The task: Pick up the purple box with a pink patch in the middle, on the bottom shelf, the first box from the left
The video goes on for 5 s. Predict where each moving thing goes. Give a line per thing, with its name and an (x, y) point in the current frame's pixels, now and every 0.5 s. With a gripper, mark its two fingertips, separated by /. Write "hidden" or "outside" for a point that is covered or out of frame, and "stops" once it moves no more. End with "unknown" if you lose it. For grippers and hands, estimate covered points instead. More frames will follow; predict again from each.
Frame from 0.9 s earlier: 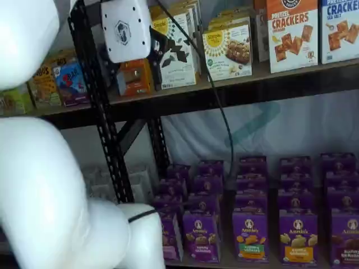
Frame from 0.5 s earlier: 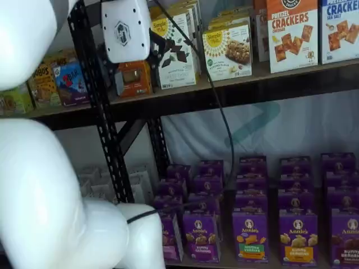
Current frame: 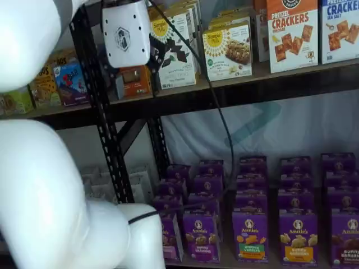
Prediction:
gripper: (121, 93)/(154, 91) (127, 108)/(158, 106) (134, 132)/(162, 132) (139, 151)/(167, 151) (146, 169)/(172, 169) (150, 188)/(175, 189) (150, 201)/(174, 203) (152, 201)/(175, 203) (152, 207)/(173, 208) (153, 215)/(174, 216) (156, 221)/(176, 222)

